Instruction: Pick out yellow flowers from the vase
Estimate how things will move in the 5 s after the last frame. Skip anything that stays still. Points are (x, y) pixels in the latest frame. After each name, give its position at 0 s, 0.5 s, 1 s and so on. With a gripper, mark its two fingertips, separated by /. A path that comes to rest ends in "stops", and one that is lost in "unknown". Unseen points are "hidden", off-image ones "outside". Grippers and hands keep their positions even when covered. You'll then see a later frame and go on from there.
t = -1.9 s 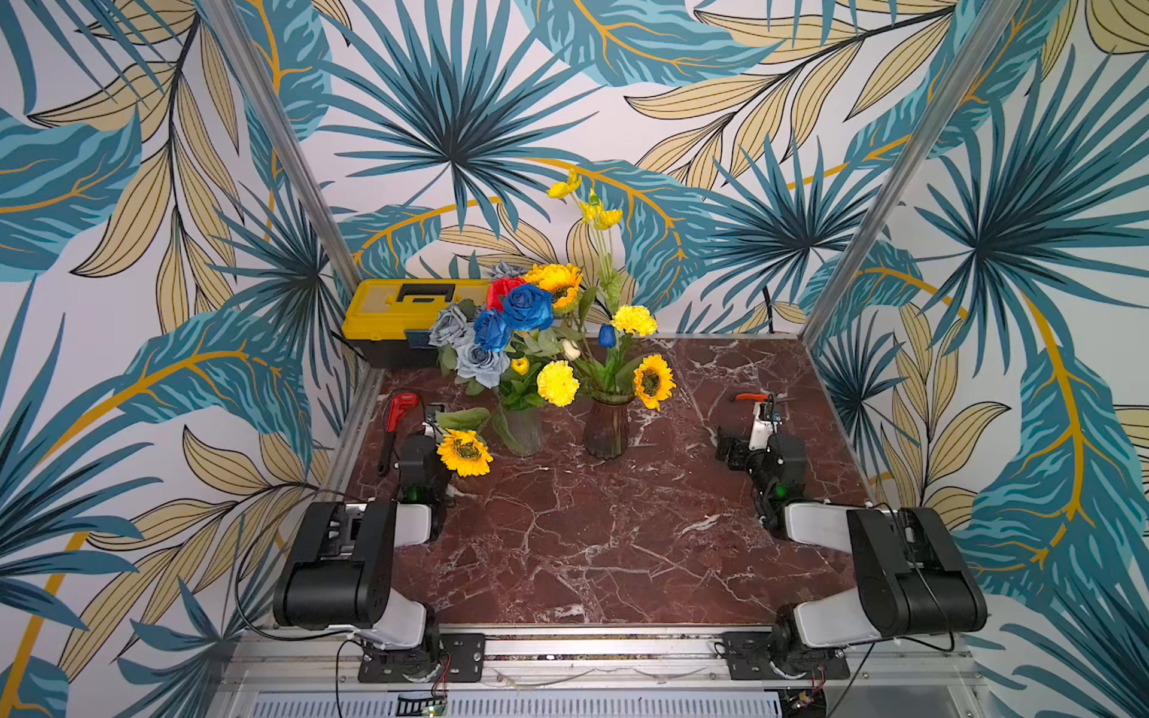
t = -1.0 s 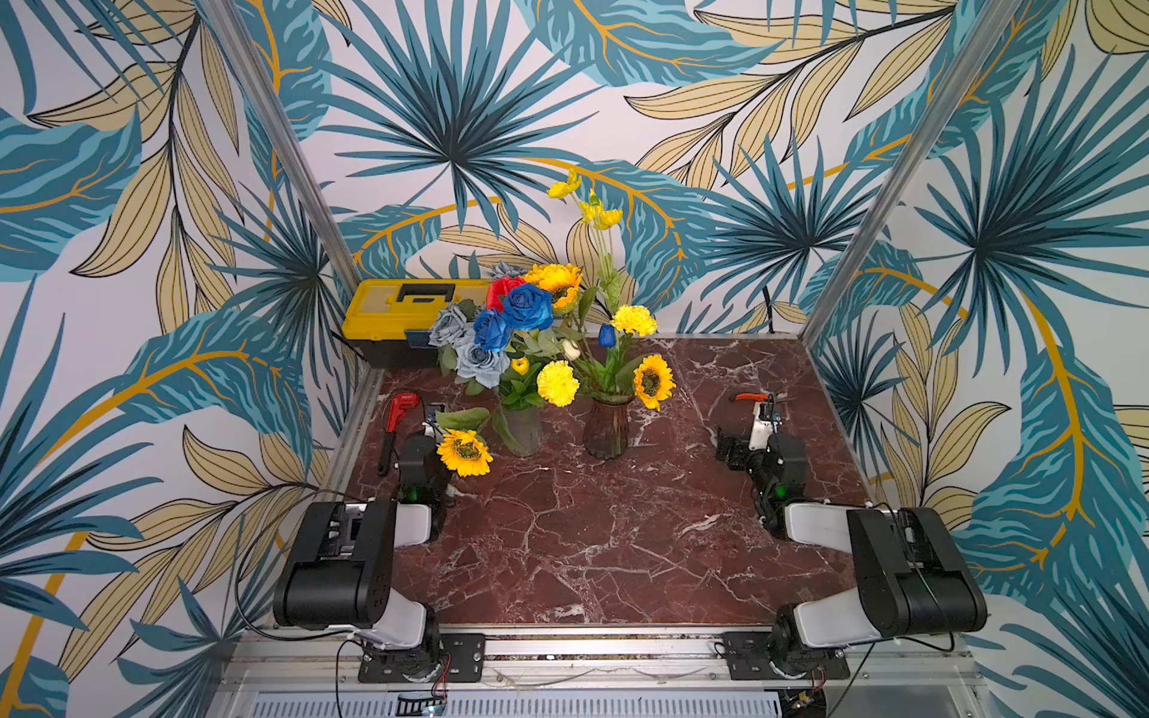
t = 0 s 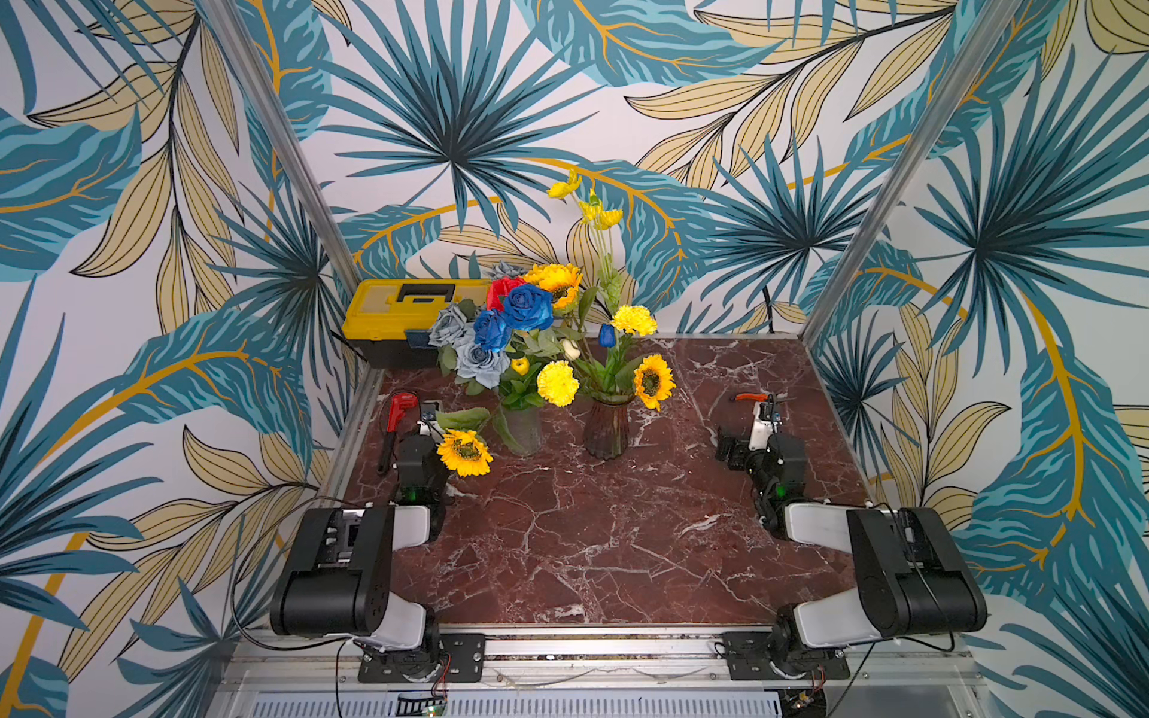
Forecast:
yellow sunflower: (465, 443) (465, 443) (465, 443) (465, 443) (465, 443) (465, 443) (465, 443) (476, 449) (530, 479) (549, 494) (517, 492)
robot's left gripper: (424, 426)/(470, 425) (407, 424)/(455, 417) (380, 428)/(430, 412) (378, 441)/(430, 421) (389, 451)/(442, 432) (399, 450)/(451, 434) (407, 450)/(458, 436) (425, 442)/(474, 433) (452, 418)/(499, 418) (456, 417)/(503, 418) (439, 428)/(491, 424)
robot's right gripper: (721, 428)/(764, 432) (722, 428)/(765, 432) (736, 412)/(780, 420) (754, 401)/(799, 415) (751, 414)/(796, 431) (740, 419)/(786, 434) (738, 423)/(783, 437) (734, 425)/(778, 439) stops

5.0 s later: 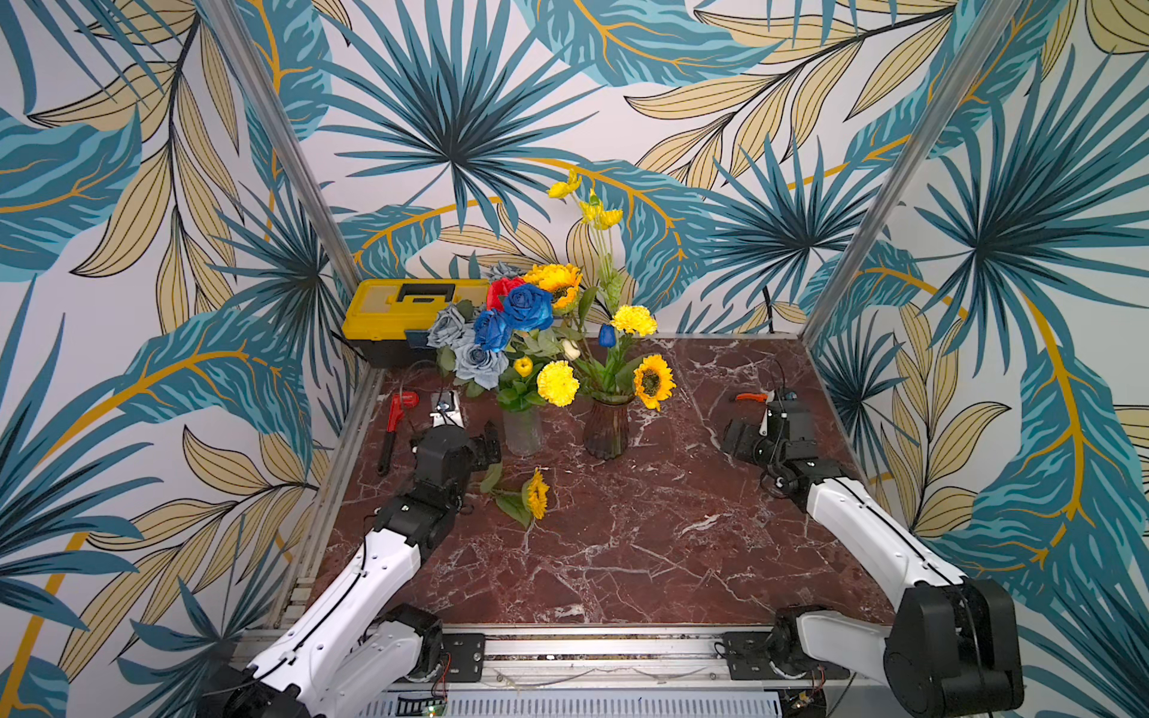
yellow sunflower: (517, 492) (517, 494) (519, 494) (521, 495) (515, 492) (515, 492) (533, 485) (544, 481) stops
robot's left gripper: (439, 428)/(490, 424) (464, 456)/(503, 462) (488, 464)/(524, 471) (485, 502)/(522, 497) (476, 494)/(511, 484) (474, 509)/(509, 507) (507, 509)/(543, 510) (520, 488)/(562, 495) (500, 472)/(541, 494) (512, 480)/(545, 507) (516, 484)/(536, 501)

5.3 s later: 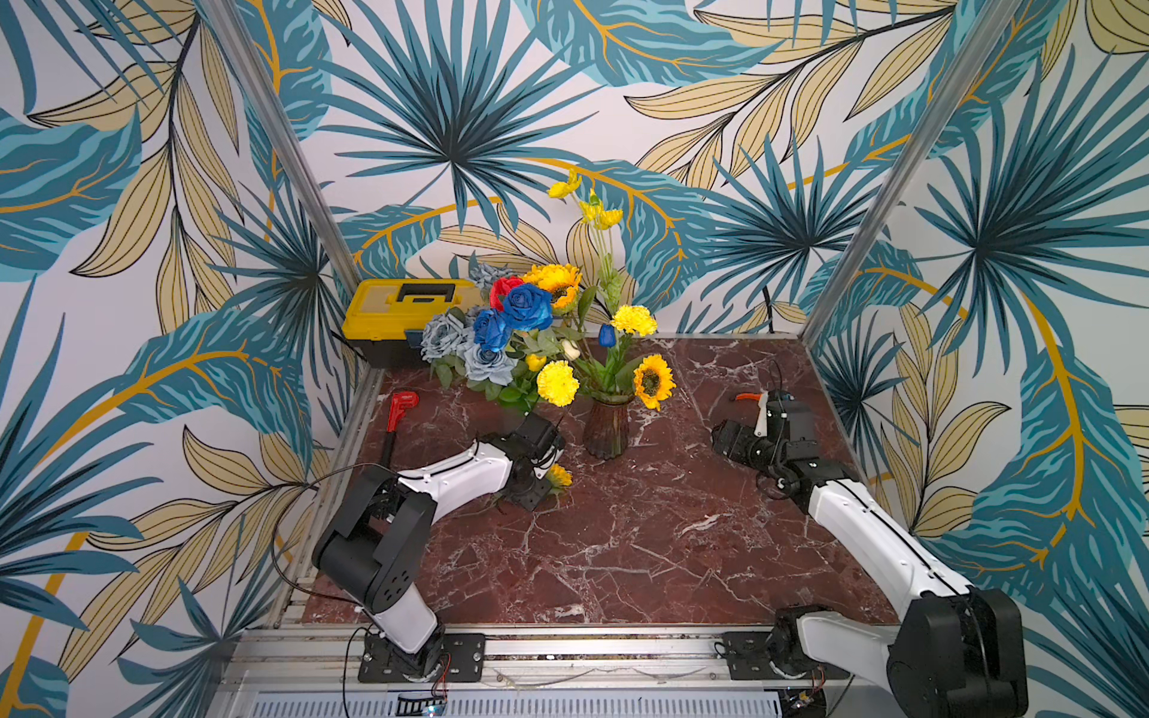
yellow sunflower: (542, 481) (540, 481) (542, 483) (548, 482) (557, 486) (569, 497) (574, 509) (574, 523) (605, 547) (671, 500) (687, 382)
yellow carnation: (551, 386) (551, 386) (551, 386) (551, 386) (557, 388) (572, 390) (583, 391) stops
blue rose: (492, 330) (492, 330) (492, 330) (492, 330) (483, 345) (483, 383) (487, 414) (483, 412) (486, 413) (478, 415) (469, 405)
robot's left gripper: (523, 487)/(534, 497) (539, 495)/(541, 497) (539, 500)/(544, 504) (548, 505)/(550, 506) (558, 492)/(560, 494) (567, 522)/(569, 524) (566, 532)/(568, 534) (571, 548)/(573, 549) (592, 584)/(593, 586) (659, 531)/(660, 533) (698, 391)/(700, 393)
robot's right gripper: (715, 432)/(755, 447) (716, 431)/(756, 447) (716, 432)/(756, 448) (716, 432)/(756, 448) (717, 432)/(757, 448) (720, 430)/(761, 447) (720, 430)/(761, 446) (723, 432)/(764, 448) (723, 433)/(764, 450) (722, 432)/(763, 449) (714, 422)/(753, 424)

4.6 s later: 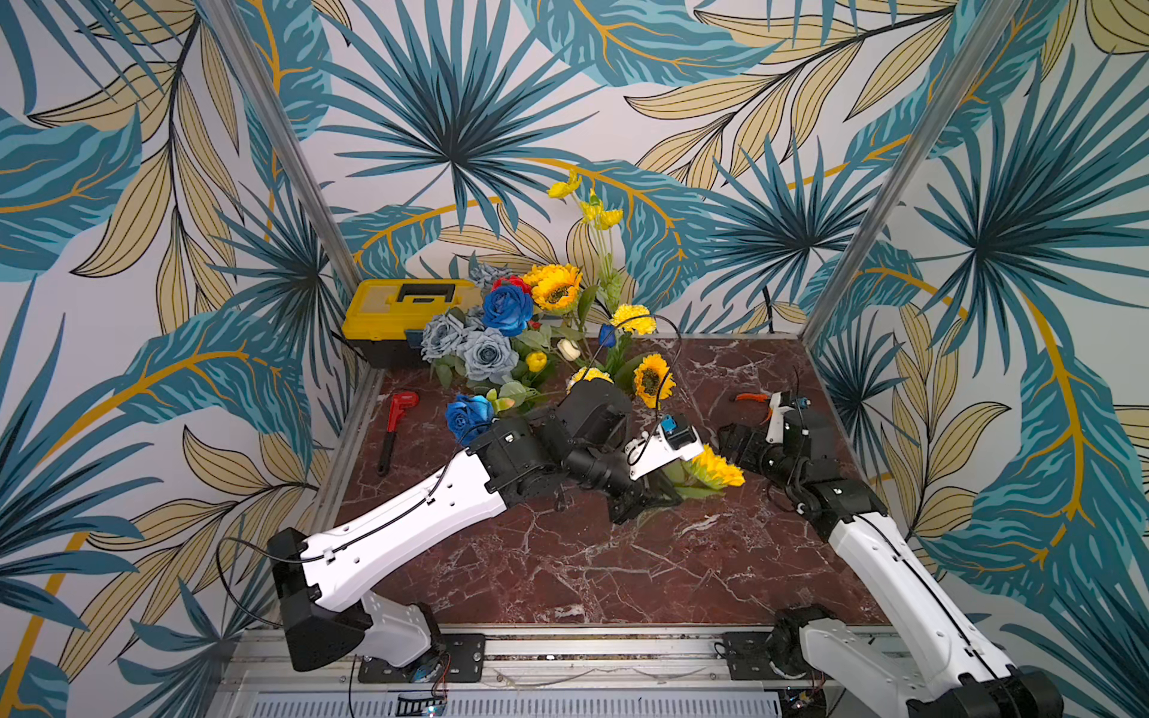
yellow sunflower: (691, 481) (686, 346) (693, 349) (700, 348) (719, 342) (734, 342) (720, 343) (692, 369) (681, 390) (677, 409) (682, 417)
blue rose: (476, 416) (467, 400) (468, 405) (469, 407) (469, 412) (475, 410) (443, 378) (471, 411) (480, 406) (483, 391) (505, 368)
robot's left gripper: (680, 499)/(681, 502) (695, 369)/(697, 371) (703, 366)/(705, 368) (707, 369)/(708, 371) (691, 355)/(729, 403) (598, 371)/(647, 426) (452, 390)/(517, 409) (451, 397)/(517, 413) (463, 396)/(528, 413) (464, 385)/(529, 399) (500, 356)/(560, 371)
robot's right gripper: (720, 431)/(762, 445) (708, 424)/(741, 418) (676, 436)/(689, 414) (671, 417)/(672, 415) (684, 406)/(685, 405) (701, 404)/(702, 403) (701, 407)/(703, 407) (680, 428)/(681, 428) (674, 438)/(675, 438) (665, 446)/(681, 448) (670, 432)/(687, 434)

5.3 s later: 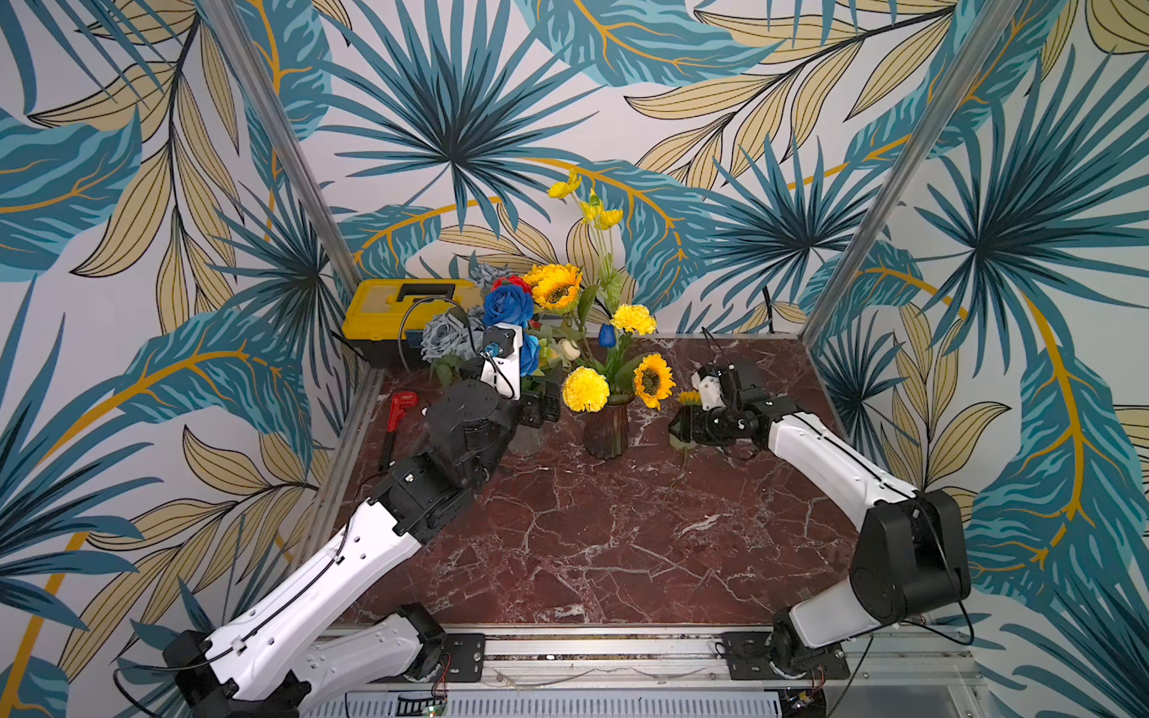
yellow carnation: (578, 391) (562, 387) (551, 383) (548, 386) (548, 386) (548, 386) (548, 386) (548, 386) (549, 384) (546, 384) (535, 388)
robot's left gripper: (502, 351)/(560, 364) (511, 353)/(567, 363) (497, 357)/(555, 370) (508, 395)/(559, 416) (542, 412)/(589, 427) (546, 398)/(587, 404) (547, 389)/(588, 393) (555, 382)/(579, 383) (565, 380)/(573, 381) (556, 378)/(580, 380) (567, 380)/(576, 381)
robot's right gripper: (669, 429)/(691, 432) (680, 418)/(709, 421) (688, 416)/(719, 418) stops

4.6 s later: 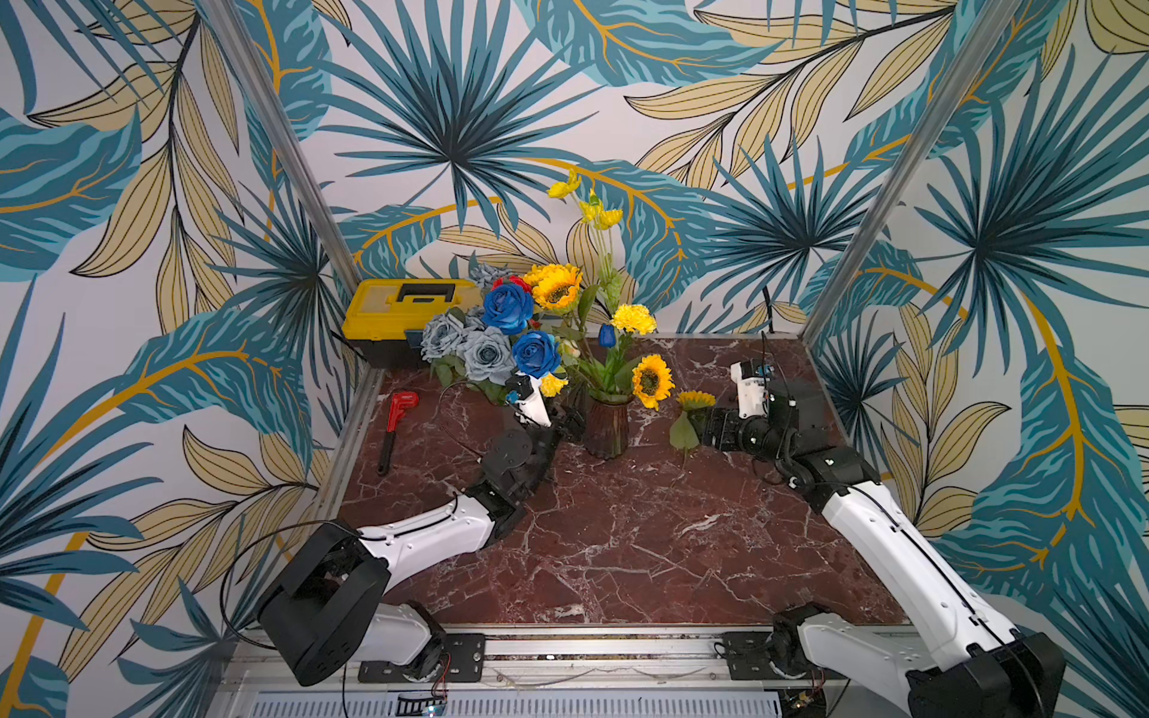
yellow carnation: (546, 384) (533, 390) (519, 395) (506, 400) (461, 420) (501, 437) (614, 436) (645, 416) (651, 409) (659, 388) (678, 358)
blue rose: (535, 357) (538, 362) (541, 367) (544, 372) (560, 386) (554, 384) (555, 381) (550, 377) (549, 380) (549, 381) (513, 368)
robot's left gripper: (556, 380)/(583, 382) (567, 379)/(575, 379) (555, 383)/(559, 384) (531, 386)/(535, 387) (480, 397)/(483, 399) (527, 445)/(528, 448) (636, 446)/(636, 449) (655, 428)/(656, 431) (658, 425)/(659, 428) (653, 412)/(664, 433) (614, 378)/(652, 433)
robot's right gripper: (689, 414)/(723, 414) (689, 414)/(723, 414) (689, 414)/(722, 415) (689, 414)/(722, 415) (688, 414)/(721, 414) (682, 428)/(712, 422) (661, 458)/(678, 431) (669, 465)/(678, 429) (648, 462)/(651, 444) (649, 453)/(650, 452) (671, 416)/(672, 416)

